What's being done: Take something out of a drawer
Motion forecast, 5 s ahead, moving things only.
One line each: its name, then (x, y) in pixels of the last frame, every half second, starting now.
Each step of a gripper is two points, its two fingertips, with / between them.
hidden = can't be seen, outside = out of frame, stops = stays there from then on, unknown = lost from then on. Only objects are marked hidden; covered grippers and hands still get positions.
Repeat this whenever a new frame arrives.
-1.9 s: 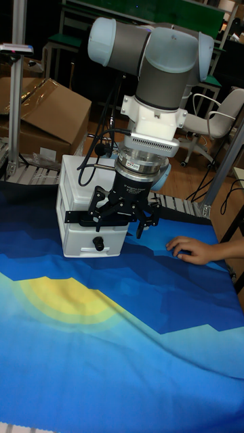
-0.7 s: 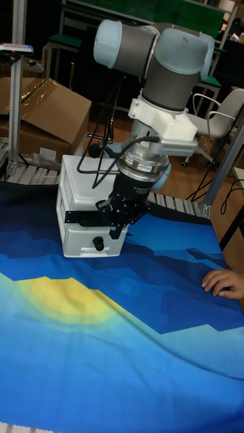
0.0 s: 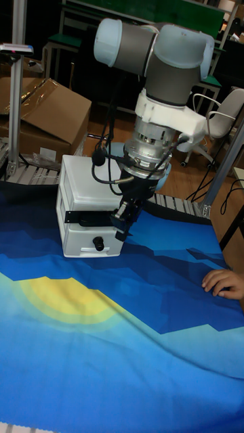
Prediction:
black two-finger gripper: (120, 240)/(122, 234) (118, 240)/(119, 230) (115, 239)/(115, 227) (113, 242)/(113, 225) (114, 247)/(112, 227) (119, 251)/(115, 228) (119, 250)/(116, 228) (115, 248)/(114, 228) (109, 246)/(109, 226) (108, 244)/(108, 223) (107, 241)/(108, 221)

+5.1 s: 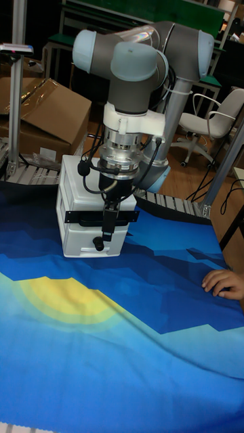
black two-finger gripper: (107, 240)/(108, 220) (107, 244)/(108, 223) (107, 248)/(108, 226) (107, 248)/(108, 226) (106, 247)/(107, 225) (105, 246)/(106, 225) (108, 250)/(109, 227) (110, 252)/(111, 228) (108, 245)/(109, 224) (105, 245)/(106, 224) (105, 251)/(106, 229)

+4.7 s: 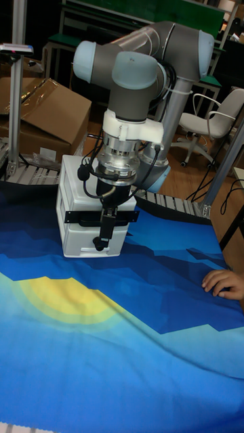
black two-finger gripper: (104, 247)/(105, 225) (105, 254)/(107, 231) (107, 261)/(108, 237) (106, 256)/(107, 232) (104, 250)/(106, 226) (101, 247)/(103, 225) (98, 244)/(101, 223) (101, 246)/(104, 224) (105, 248)/(107, 226) (106, 248)/(107, 226) (106, 245)/(107, 224)

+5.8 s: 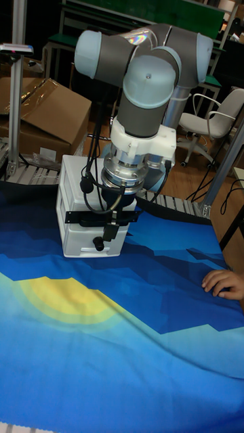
white drawer with black handle: (99, 205) (99, 205) (99, 205) (99, 205) (99, 205) (100, 206) (100, 208) (101, 210) (103, 213) (105, 218) (107, 220)
black two-finger gripper: (107, 240)/(108, 221) (107, 238)/(108, 223) (108, 235)/(108, 224) (108, 232)/(108, 224) (108, 229)/(108, 225) (108, 230)/(108, 227) (109, 232)/(109, 228) (110, 235)/(110, 232) (112, 240)/(112, 237) (117, 246)/(117, 242) (118, 249)/(118, 245)

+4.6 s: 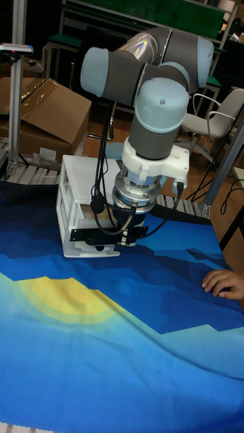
white drawer with black handle: (105, 219) (108, 220) (111, 222) (112, 223) (112, 223) (113, 225) (114, 227) (114, 231) (114, 233) stops
white plastic cabinet: (95, 206) (100, 207) (106, 208) stops
black two-finger gripper: (119, 247)/(119, 244) (118, 250)/(118, 246) (117, 252)/(117, 248) (115, 255)/(116, 250) (114, 257)/(115, 251) (114, 259)/(115, 253) (116, 261)/(116, 255) (116, 266)/(116, 259) (116, 271)/(116, 259) (116, 277)/(117, 258) (115, 278)/(117, 255)

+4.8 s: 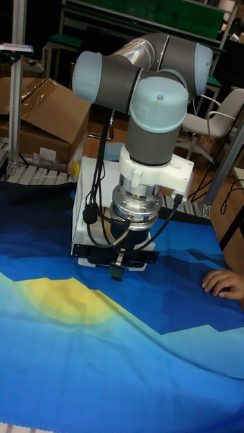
black two-finger gripper: (116, 280)/(117, 258) (114, 274)/(116, 251) (116, 268)/(117, 245) (116, 258)/(118, 238) (112, 243)/(116, 230) (114, 234)/(120, 231) (114, 231)/(118, 231) (111, 230)/(119, 231) (106, 229)/(123, 231) (102, 228)/(127, 230) (98, 229)/(128, 232)

